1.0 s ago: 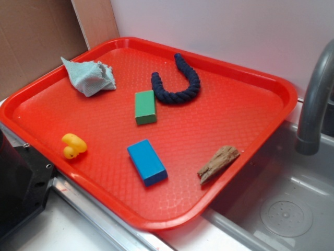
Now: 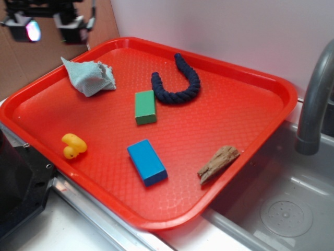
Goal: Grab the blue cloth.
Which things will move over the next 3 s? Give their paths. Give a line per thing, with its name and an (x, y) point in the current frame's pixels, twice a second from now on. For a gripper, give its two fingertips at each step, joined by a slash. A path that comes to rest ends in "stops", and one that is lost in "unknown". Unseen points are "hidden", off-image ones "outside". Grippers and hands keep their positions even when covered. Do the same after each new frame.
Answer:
light blue cloth: (90, 77) (90, 77) (98, 88) (87, 93) (68, 99) (81, 83) (82, 57)
robot's right gripper: (42, 43)/(82, 44) (76, 69)/(112, 60) (92, 96)/(126, 87) (99, 93)/(119, 89) (76, 99)/(86, 98) (80, 84)/(89, 86) (69, 15)/(78, 18)

